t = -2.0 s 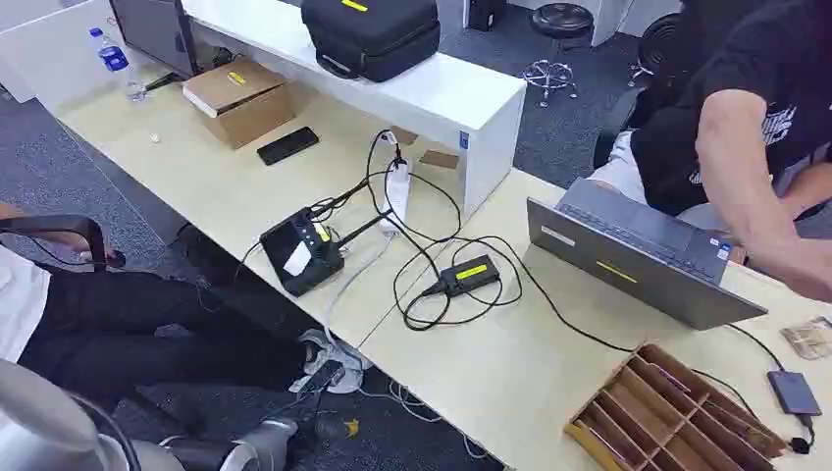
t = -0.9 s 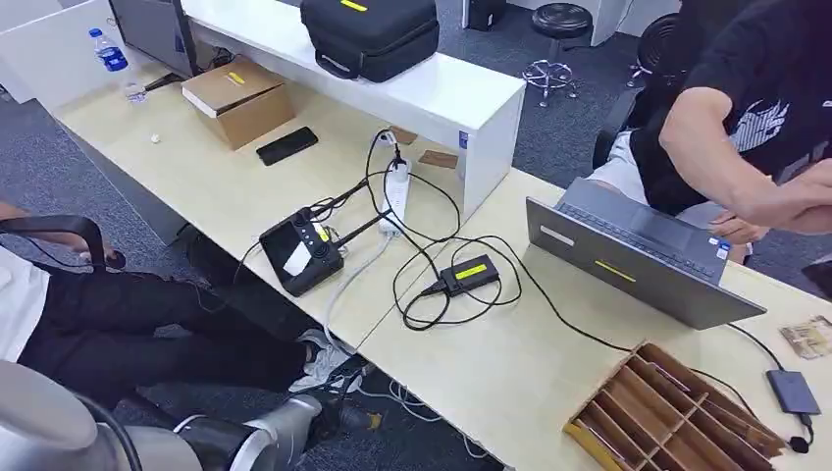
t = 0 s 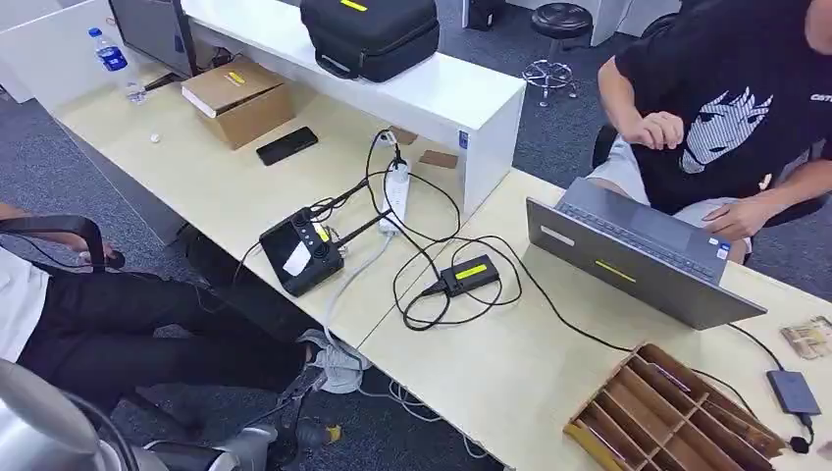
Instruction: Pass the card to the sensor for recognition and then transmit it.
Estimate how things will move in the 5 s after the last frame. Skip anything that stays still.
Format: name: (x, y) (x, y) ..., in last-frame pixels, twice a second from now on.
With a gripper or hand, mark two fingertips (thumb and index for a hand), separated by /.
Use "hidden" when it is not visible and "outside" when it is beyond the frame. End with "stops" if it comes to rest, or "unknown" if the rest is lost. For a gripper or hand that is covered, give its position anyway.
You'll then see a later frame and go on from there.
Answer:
left hand: (668, 138)/(680, 140) (646, 151)/(650, 156) (670, 161)/(675, 169) (666, 166)/(670, 174) (660, 169)/(660, 180) (661, 169)/(661, 179) (664, 167)/(664, 177) (680, 166)/(683, 176) (747, 176)/(759, 186) (827, 281)/(830, 298) outside
right hand: (709, 213)/(705, 228) (705, 216)/(698, 226) (710, 215)/(705, 226) (714, 214)/(708, 226) (730, 217)/(725, 228) (729, 216)/(724, 227) (729, 216)/(724, 226) stops

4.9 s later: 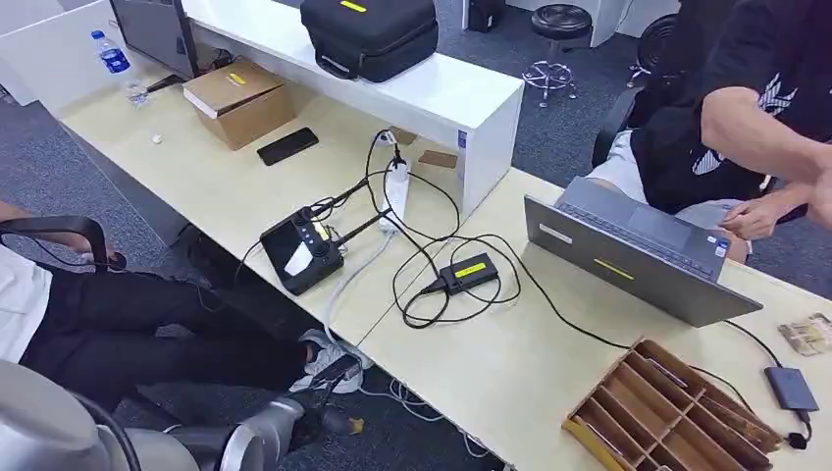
robot gripper: outside outside (777, 360)/(785, 355) outside outside outside outside (818, 388)/(824, 384) (811, 392)/(819, 388) (795, 402)/(803, 397) (725, 432)/(733, 425)
left hand: outside (801, 219)/(797, 260) (802, 328)/(796, 354) (819, 333)/(824, 360) (824, 329)/(822, 355) (795, 290)/(792, 313) (744, 226)/(742, 246) (693, 163)/(693, 180) (614, 152)/(606, 166) (607, 159)/(597, 173) (611, 159)/(602, 173)
right hand: (724, 215)/(719, 225) (720, 210)/(715, 221) (815, 271)/(830, 276) (822, 306)/(830, 315) outside outside outside (781, 242)/(790, 258) (744, 226)/(746, 234) (743, 228)/(745, 235) (740, 227)/(738, 235)

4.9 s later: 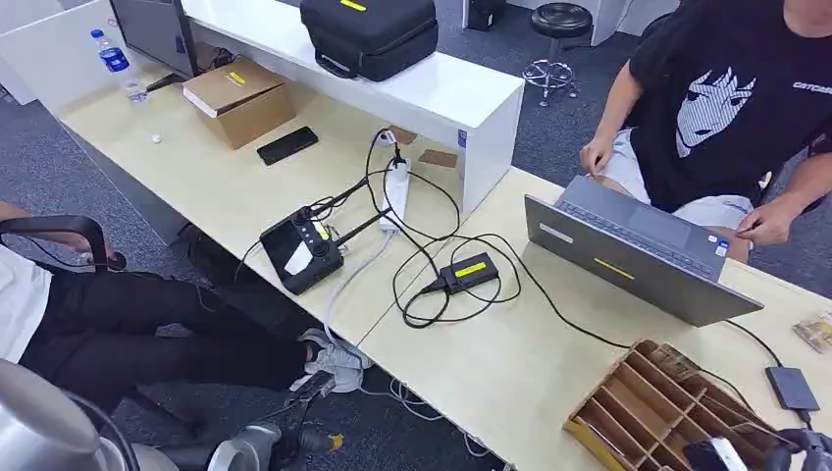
robot gripper: (725, 432)/(733, 425) outside outside outside outside outside (815, 360)/(823, 355) outside outside outside outside
left hand: (606, 160)/(597, 174) (630, 156)/(624, 169) (751, 285)/(748, 307) (830, 371)/(830, 398) outside outside outside outside outside outside outside
right hand: (740, 228)/(738, 235) (741, 226)/(736, 235) (762, 225)/(761, 238) (776, 231)/(775, 245) outside outside outside outside outside outside outside

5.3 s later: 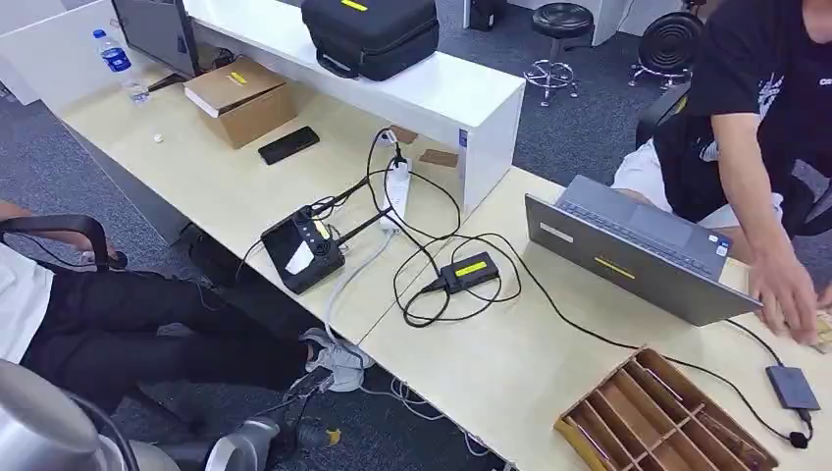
left hand: (815, 314)/(811, 342) (824, 322)/(822, 348) (824, 315)/(822, 336) (757, 374)/(764, 398) (690, 433)/(706, 461) (623, 469)/(643, 469) (628, 468)/(647, 469) (633, 463)/(647, 469) (627, 460)/(644, 464) (660, 417)/(674, 438) (671, 388)/(688, 407)

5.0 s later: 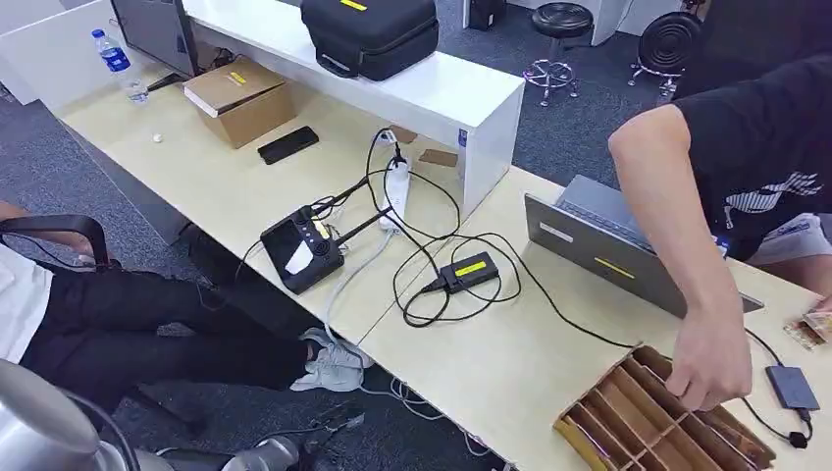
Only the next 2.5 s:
glossy printed card: (822, 323) (822, 323) hidden hidden (817, 319) (807, 312)
left hand: (671, 388)/(688, 407) outside outside outside outside (788, 181)/(801, 193)
right hand: (809, 312)/(826, 317) outside outside outside (809, 304)/(826, 311) (794, 297)/(820, 301)

